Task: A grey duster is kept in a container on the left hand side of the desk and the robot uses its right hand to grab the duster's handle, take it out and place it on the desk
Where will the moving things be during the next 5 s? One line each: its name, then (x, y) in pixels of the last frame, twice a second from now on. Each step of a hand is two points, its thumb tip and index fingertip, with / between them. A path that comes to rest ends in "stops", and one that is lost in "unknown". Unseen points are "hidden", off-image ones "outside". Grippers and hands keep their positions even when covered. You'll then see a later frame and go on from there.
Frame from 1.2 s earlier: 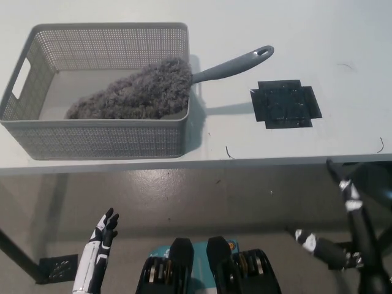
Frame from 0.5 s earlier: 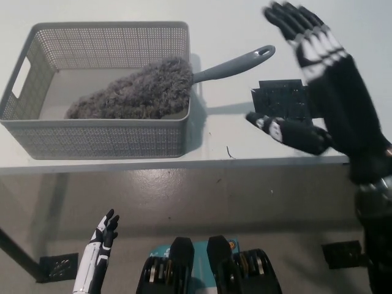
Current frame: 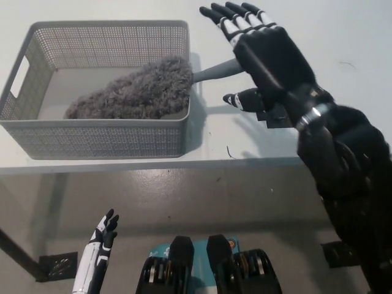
grey fluffy duster: (160, 87) (160, 87) (155, 86) (145, 80) (144, 65) (191, 16) (252, 6) (303, 10) (306, 37) (292, 79) (287, 91)
left robot hand: (115, 233)/(112, 210) (116, 227)/(113, 205) (117, 223)/(115, 201) (119, 222)/(118, 201) (120, 225)/(119, 203) (121, 230)/(119, 204) (123, 232)/(120, 205) (125, 234)/(121, 206) (123, 236)/(119, 208) stops
right robot hand: (224, 98)/(201, 9) (223, 81)/(193, 4) (219, 82)/(194, 19) (219, 98)/(212, 61) (224, 97)/(223, 77) (234, 73)/(230, 58) (288, 61)/(284, 45) (347, 62)/(344, 38) (378, 84)/(375, 45) (371, 92)/(370, 35) (353, 107)/(351, 56)

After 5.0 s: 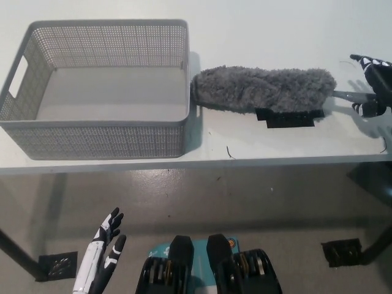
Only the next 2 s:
grey fluffy duster: (287, 91) (287, 105) stops
right robot hand: (353, 107)/(351, 56) (345, 115)/(355, 59) (335, 113)/(353, 59) (296, 142)/(316, 80) (244, 217)/(267, 144)

